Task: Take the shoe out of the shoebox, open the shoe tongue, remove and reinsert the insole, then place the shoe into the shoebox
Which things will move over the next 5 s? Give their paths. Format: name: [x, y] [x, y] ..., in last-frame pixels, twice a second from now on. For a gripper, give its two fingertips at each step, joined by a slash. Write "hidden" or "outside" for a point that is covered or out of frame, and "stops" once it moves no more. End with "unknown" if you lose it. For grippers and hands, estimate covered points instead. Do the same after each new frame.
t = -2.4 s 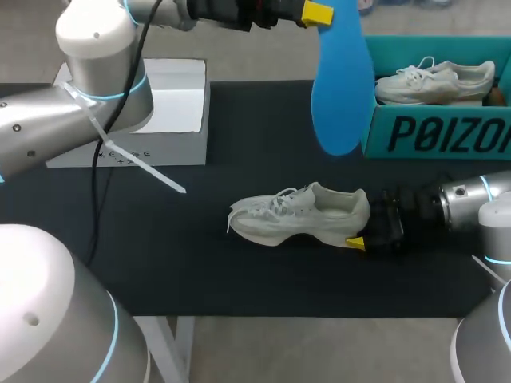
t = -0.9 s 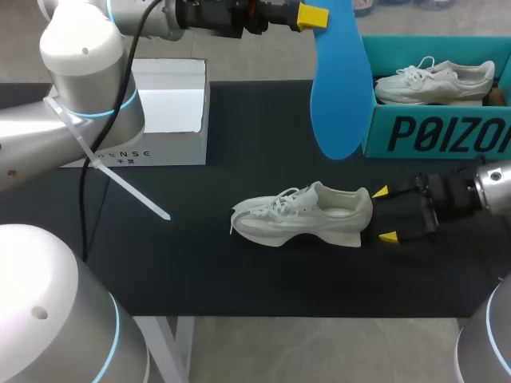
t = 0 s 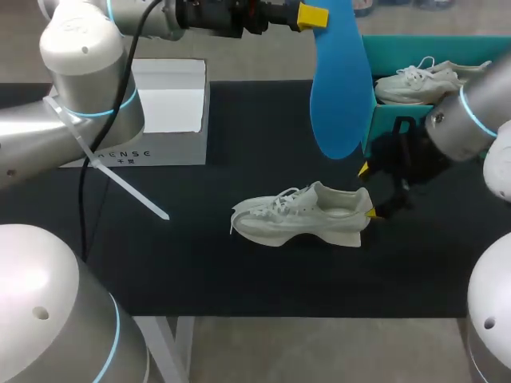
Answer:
white sneaker: [303, 216] [303, 216] [303, 216] [303, 216] [303, 216] [303, 216] [303, 216] [303, 216] [304, 216] [307, 210] [322, 193]
blue and black insole: [339, 61] [339, 61] [339, 61] [341, 71] [327, 74] stops
robot's left gripper: [326, 20]/[325, 20] [326, 20]/[325, 20] [326, 20]/[326, 20] [329, 24]/[329, 23] [313, 30]/[313, 30] stops
robot's right gripper: [368, 216]/[362, 180] [370, 214]/[363, 179] [371, 215]/[364, 180] [371, 215]/[364, 180] [371, 215]/[364, 180] [349, 210]/[347, 175] [328, 209]/[330, 175] [333, 209]/[336, 178] [333, 210]/[334, 191] [332, 196]/[332, 195] [350, 173]/[350, 172]

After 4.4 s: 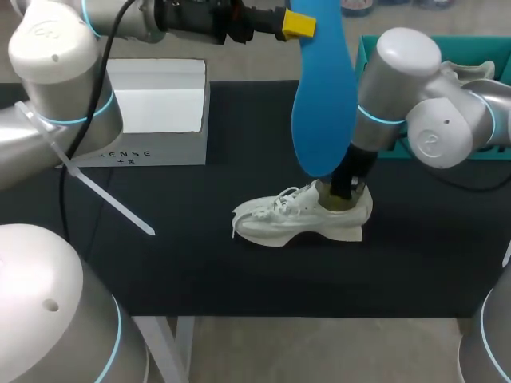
white sneaker: [304, 214] [319, 197] [332, 189] [338, 185] [349, 185] [358, 183] [353, 197] [346, 208] [336, 214] [332, 216] [331, 216]
robot's right gripper: [332, 198]/[332, 197] [343, 177]/[343, 176] [367, 166]/[367, 165] [368, 164]/[368, 163] [382, 178]/[383, 177] [380, 188]/[382, 188] [370, 209]/[372, 209] [356, 229]/[358, 229] [352, 229]/[354, 230] [348, 232]/[352, 233] [338, 200]/[371, 211]

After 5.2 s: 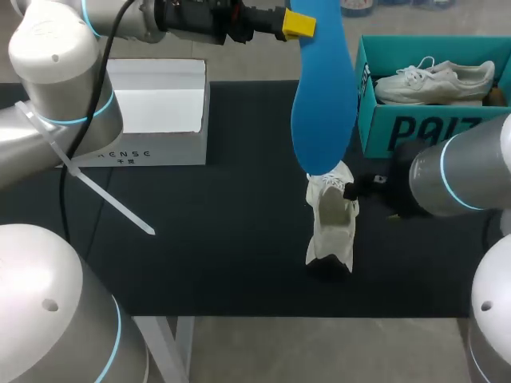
blue and black insole: [323, 74] [323, 74] [323, 74] [323, 74] [323, 74] [323, 74] [323, 74] [323, 74] [323, 74] [317, 78] [275, 113]
robot's left gripper: [313, 30]/[312, 29] [313, 30]/[312, 29] [313, 30]/[312, 29] [313, 30]/[312, 29] [313, 30]/[312, 29] [313, 30]/[312, 29] [313, 30]/[313, 29] [313, 30]/[312, 29] [313, 30]/[312, 29] [313, 30]/[313, 29] [262, 79]/[261, 80]
robot's right gripper: [346, 198]/[385, 211] [358, 199]/[395, 217] [352, 194]/[378, 220] [350, 181]/[361, 216] [353, 161]/[350, 200] [342, 157]/[337, 193] [329, 143]/[328, 179] stops

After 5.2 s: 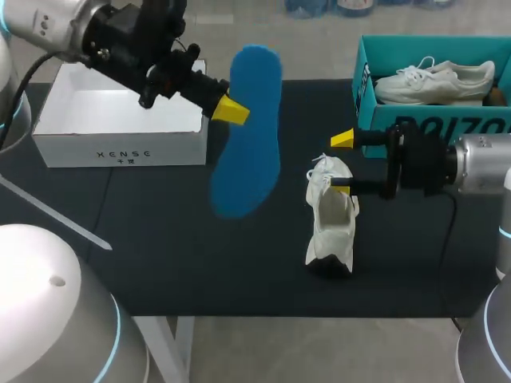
blue and black insole: [250, 135] [249, 155] [248, 160] [259, 173] [262, 207] [269, 226] [277, 241] [291, 245] [297, 239] [293, 230] [296, 230]
robot's left gripper: [246, 118]/[245, 119] [244, 145]/[243, 147] [245, 145]/[244, 146] [249, 154]/[248, 156] [259, 207]/[257, 209] [259, 235]/[257, 237] [271, 236]/[270, 238] [276, 230]/[275, 232] [289, 240]/[288, 242] [283, 238]/[282, 239] [284, 241]/[284, 243]

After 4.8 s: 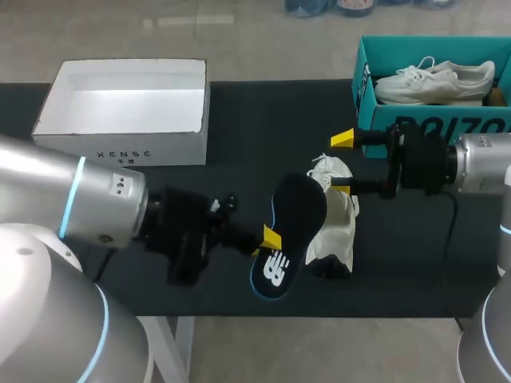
blue and black insole: [291, 234] [305, 224] [319, 214] [333, 203] [321, 205] [311, 203] [312, 202] [312, 205] stops
robot's left gripper: [279, 245]/[278, 247] [303, 233]/[302, 234] [326, 211]/[325, 212] [327, 213]/[326, 215] [309, 218]/[308, 219] [304, 218]/[303, 220] [305, 219]/[305, 220] [308, 215]/[302, 226] [308, 213]/[291, 250] [283, 199]/[257, 240] [266, 188]/[231, 227]
robot's right gripper: [330, 144]/[329, 180] [330, 144]/[329, 180] [330, 144]/[329, 180] [330, 144]/[329, 180] [330, 145]/[329, 179] [330, 158]/[330, 167] stops

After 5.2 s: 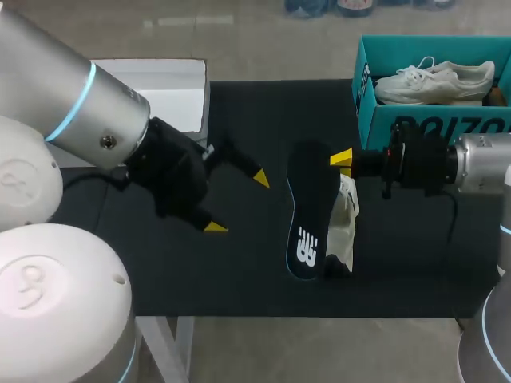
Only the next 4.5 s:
robot's left gripper: [263, 186]/[227, 225] [263, 186]/[226, 225] [261, 154]/[219, 184] [303, 96]/[258, 124] [312, 92]/[262, 110] [305, 97]/[251, 105] [300, 98]/[247, 109] stops

